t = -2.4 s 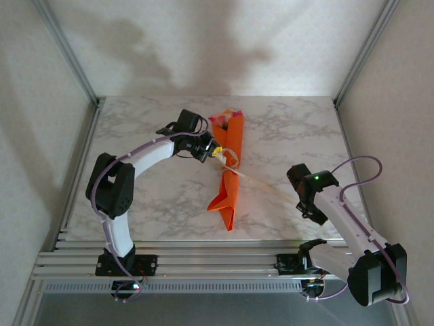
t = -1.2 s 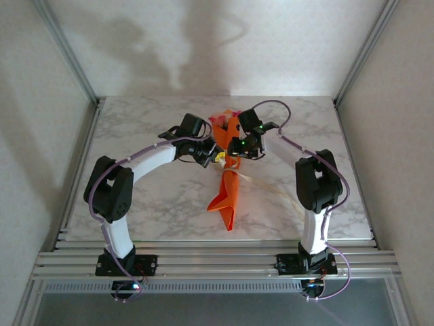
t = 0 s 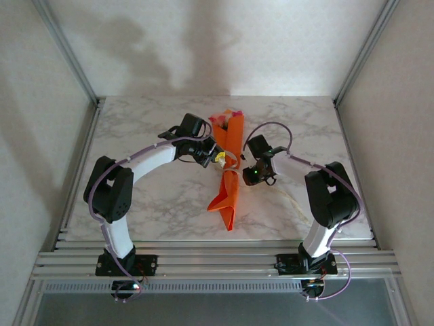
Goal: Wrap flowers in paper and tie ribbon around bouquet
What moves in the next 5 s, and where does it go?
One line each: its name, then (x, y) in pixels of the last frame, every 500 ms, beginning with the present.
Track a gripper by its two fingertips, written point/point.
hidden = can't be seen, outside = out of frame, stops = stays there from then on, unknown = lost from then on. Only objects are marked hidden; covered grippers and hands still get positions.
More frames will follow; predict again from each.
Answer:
robot's left gripper: (224, 156)/(224, 156) (224, 156)/(224, 156) (224, 156)/(224, 156) (224, 156)/(224, 156) (224, 156)/(224, 156) (224, 156)/(224, 156) (224, 156)/(224, 156) (227, 157)/(227, 157) (223, 166)/(223, 166) (223, 168)/(223, 168) (226, 168)/(226, 168)
robot's right gripper: (248, 181)/(253, 179) (252, 178)/(263, 173) (258, 185)/(262, 183) (246, 166)/(246, 166) (234, 169)/(234, 169) (239, 162)/(239, 162) (246, 158)/(246, 158) (234, 166)/(234, 166) (231, 168)/(231, 168) (232, 168)/(232, 168) (231, 167)/(236, 168)

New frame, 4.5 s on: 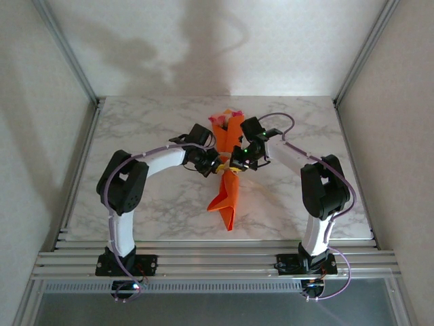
robot's right gripper: (232, 168)/(232, 168) (231, 167)/(236, 168) (233, 148)/(238, 148) (227, 153)/(233, 152) (233, 153)/(233, 153) (233, 154)/(239, 153) (232, 155)/(238, 155) (235, 155)/(235, 155) (235, 155)/(235, 155) (235, 167)/(235, 167) (235, 170)/(235, 170)

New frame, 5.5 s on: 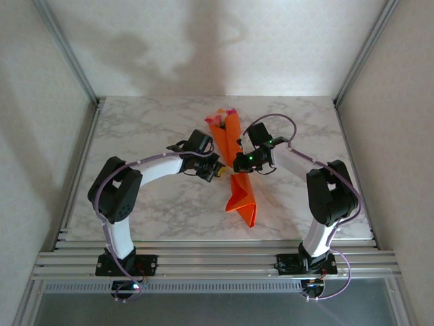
robot's left gripper: (224, 171)/(224, 171) (224, 167)/(224, 167) (218, 175)/(218, 175) (223, 174)/(223, 174) (224, 179)/(224, 179) (224, 180)/(224, 180) (224, 180)/(224, 180) (224, 182)/(224, 182) (222, 185)/(222, 185) (222, 184)/(222, 184) (227, 169)/(227, 169)
robot's right gripper: (235, 170)/(235, 170) (233, 173)/(233, 173) (234, 176)/(234, 176) (234, 179)/(234, 179) (230, 175)/(235, 172) (228, 168)/(234, 165) (227, 170)/(232, 167) (228, 173)/(234, 169) (229, 174)/(234, 171) (232, 169)/(232, 169) (245, 156)/(245, 156)

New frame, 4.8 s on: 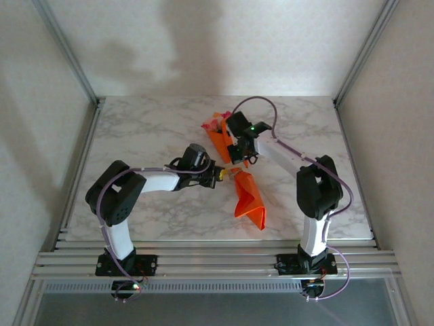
robot's left gripper: (226, 174)/(226, 174) (227, 168)/(227, 168) (222, 177)/(222, 177) (220, 184)/(220, 184) (214, 181)/(214, 181) (207, 179)/(207, 179) (201, 177)/(201, 177) (196, 176)/(196, 176) (192, 176)/(192, 176) (186, 175)/(186, 175) (181, 174)/(181, 174)
robot's right gripper: (239, 157)/(239, 157) (249, 158)/(249, 158) (256, 158)/(256, 158) (263, 159)/(263, 159) (270, 158)/(270, 158) (274, 157)/(274, 157) (280, 156)/(280, 156) (282, 155)/(282, 155) (285, 155)/(285, 155) (287, 156)/(287, 156) (288, 161)/(288, 161)

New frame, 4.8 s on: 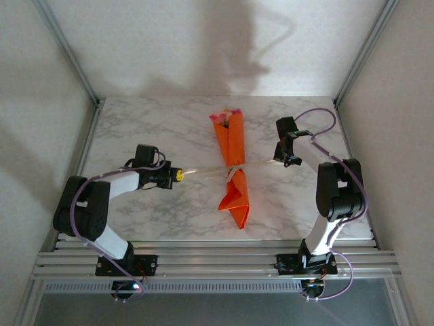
robot's left gripper: (183, 175)/(183, 175) (178, 175)/(178, 175) (175, 175)/(175, 175) (173, 177)/(173, 177) (172, 178)/(172, 178) (171, 177)/(171, 177) (171, 173)/(171, 173) (174, 160)/(174, 159) (177, 143)/(186, 123) (114, 132)/(131, 112) (104, 180)/(127, 167)
robot's right gripper: (288, 159)/(288, 159) (290, 164)/(290, 164) (290, 166)/(290, 166) (291, 166)/(291, 166) (292, 166)/(292, 166) (292, 166)/(292, 166) (292, 166)/(292, 166) (291, 163)/(292, 163) (280, 144)/(293, 149) (305, 138)/(331, 148) (292, 177)/(316, 181)

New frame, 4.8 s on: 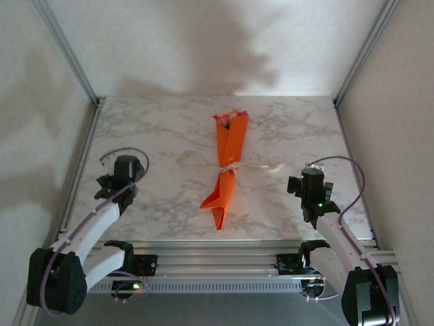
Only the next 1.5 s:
robot's left gripper: (107, 175)/(129, 162) (103, 177)/(124, 164) (109, 159)/(132, 150) (109, 162)/(132, 154)
robot's right gripper: (296, 179)/(321, 184) (286, 169)/(309, 171) (283, 158)/(305, 160) (286, 156)/(309, 158)

